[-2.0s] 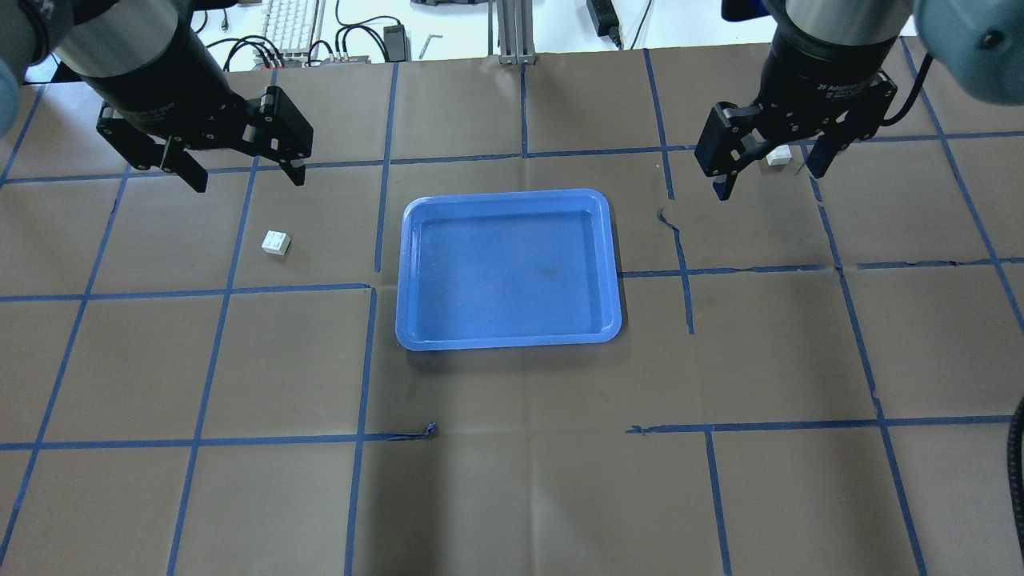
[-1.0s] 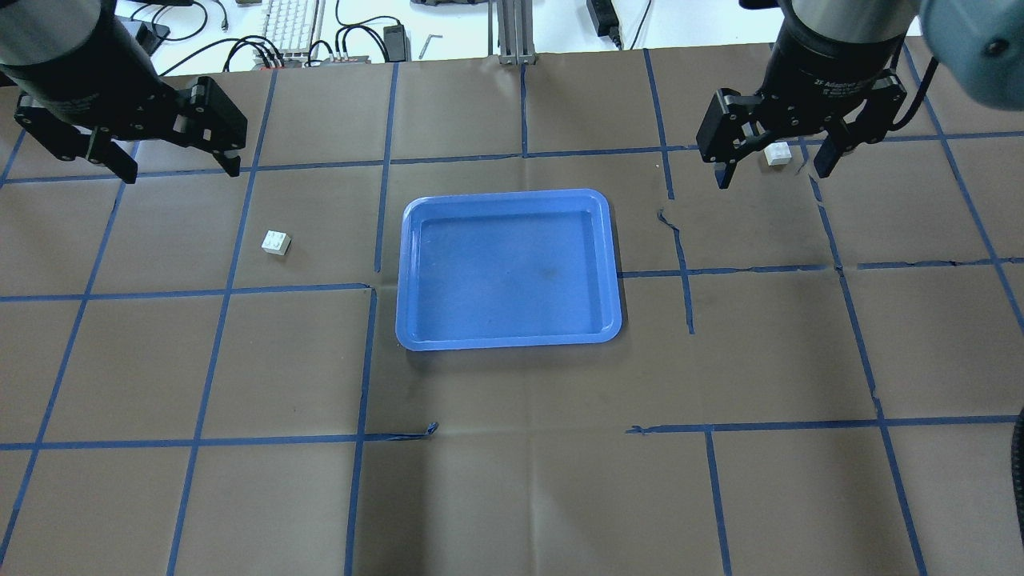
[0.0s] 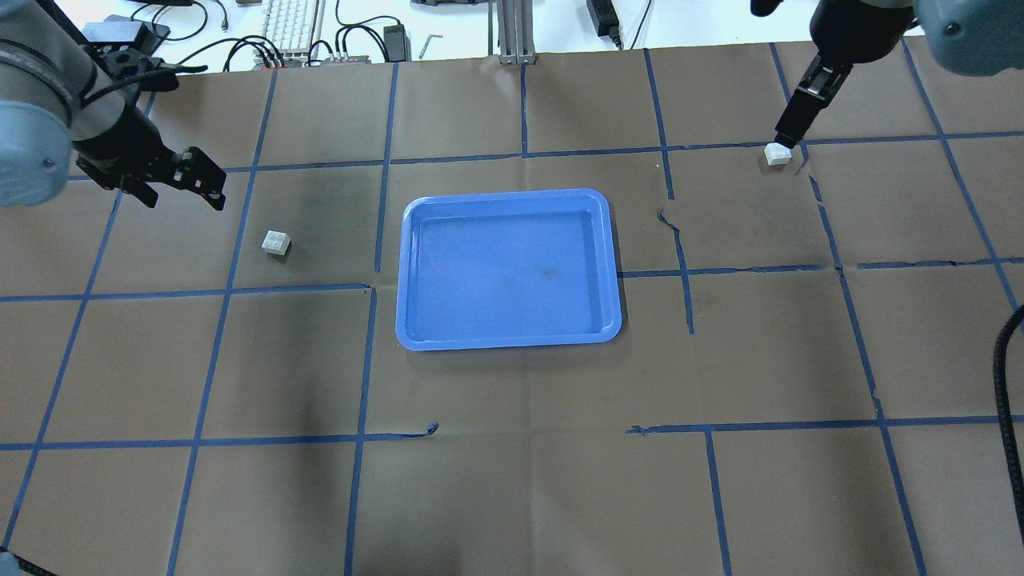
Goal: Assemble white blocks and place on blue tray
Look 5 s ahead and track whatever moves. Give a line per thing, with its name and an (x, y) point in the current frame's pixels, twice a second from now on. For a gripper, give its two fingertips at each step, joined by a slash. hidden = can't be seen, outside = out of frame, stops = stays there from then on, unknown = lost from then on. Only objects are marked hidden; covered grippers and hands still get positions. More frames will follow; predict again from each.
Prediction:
small white block: (778, 154) (778, 154) (778, 154) (778, 154) (778, 154) (778, 154) (778, 154) (778, 152) (784, 134) (778, 117) (742, 140)
robot's left gripper: (159, 203)/(220, 205) (210, 229)/(263, 231) (247, 237)/(295, 241) (262, 238)/(293, 242) (269, 232)/(286, 238) (328, 208)/(339, 222) (439, 221)/(444, 240) (497, 262)/(499, 282) (501, 271)/(502, 290) (498, 269)/(499, 288) (494, 260)/(496, 295)
robot's right gripper: (785, 142)/(821, 88) (824, 118)/(822, 62) (811, 123)/(799, 75) (789, 153)/(777, 111) (783, 171)/(770, 131) (790, 173)/(776, 133) (785, 167)/(775, 139) (783, 161)/(777, 142) (787, 143)/(783, 126) (773, 121)/(768, 103) (744, 150)/(739, 132)

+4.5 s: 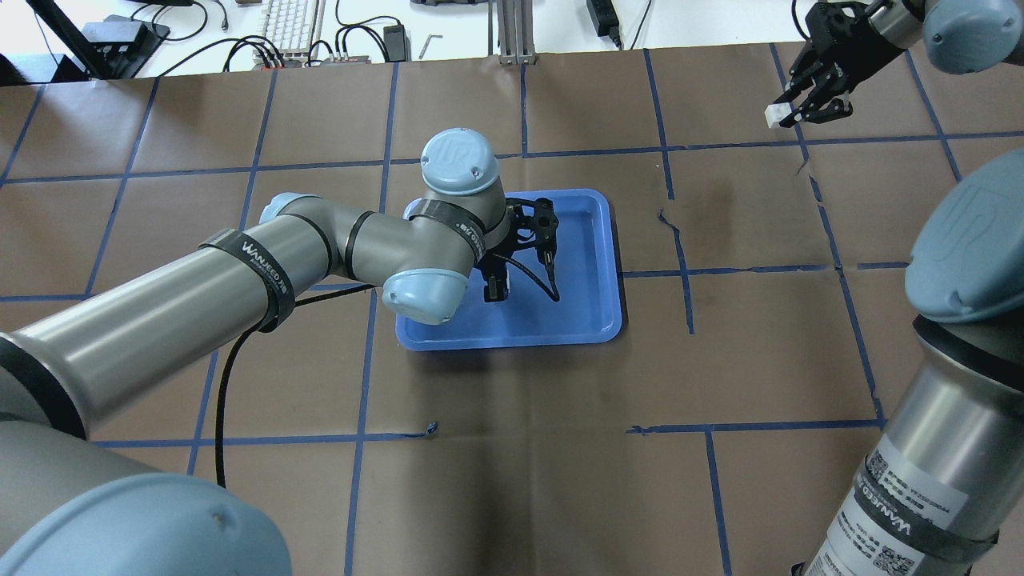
small white block: (778, 115) (739, 142) (700, 169) (637, 196) (573, 224) (527, 248) (522, 265) (517, 276) stops
robot's left gripper: (497, 269)/(499, 288) (494, 259)/(496, 294) (479, 242)/(485, 287) (428, 225)/(439, 276) (352, 213)/(387, 265) (284, 194)/(355, 219) (220, 200)/(303, 205) (200, 206)/(285, 202) stops
robot's right gripper: (770, 122)/(765, 105) (742, 153)/(736, 135) (705, 179)/(701, 161) (646, 191)/(643, 172) (564, 216)/(563, 196) (527, 261)/(527, 241) (524, 276)/(524, 257) (519, 287)/(519, 268) stops

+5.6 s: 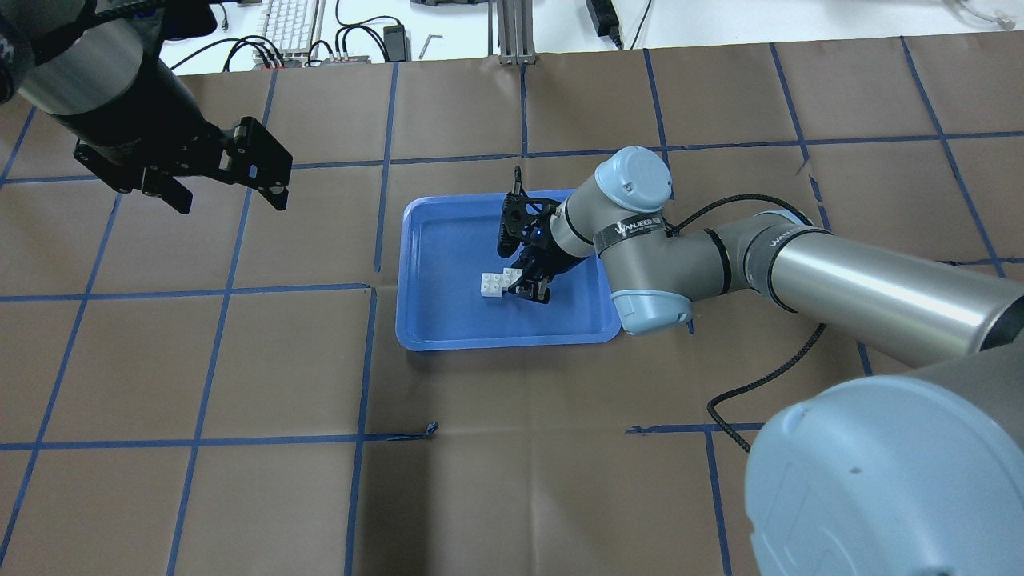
robot's right gripper: (513, 290)/(516, 271) (513, 290)/(515, 272) (511, 290)/(514, 271) (511, 291)/(514, 273) (512, 292)/(514, 273) (512, 292)/(514, 274) (511, 298)/(516, 266) (510, 292)/(518, 243) (517, 265)/(527, 215) (563, 216)/(580, 168) (639, 160)/(677, 117)

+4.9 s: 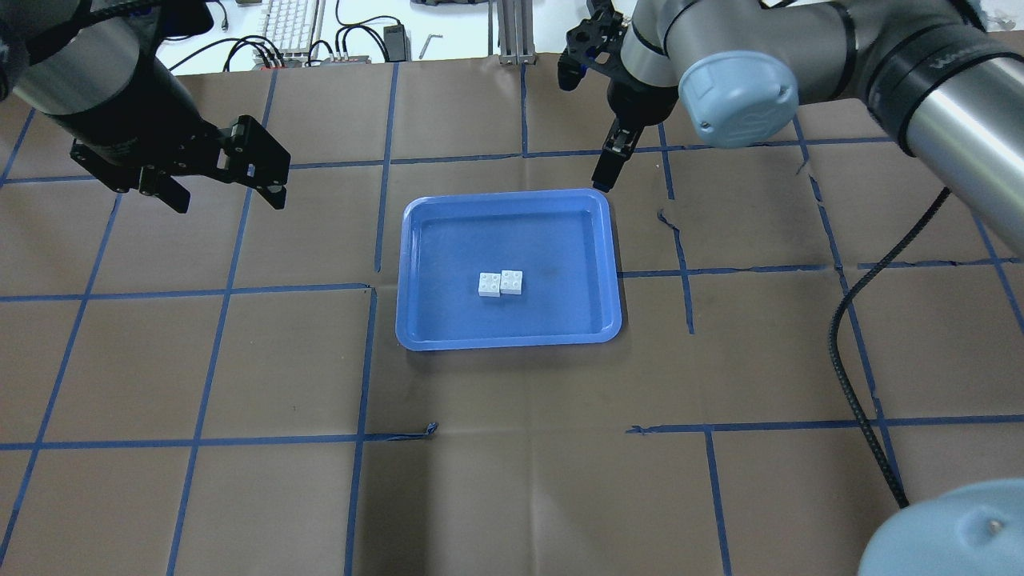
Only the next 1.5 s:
robot's right gripper: (621, 173)/(652, 127) (679, 146)/(736, 114) (712, 158)/(789, 140) (714, 168)/(799, 159)

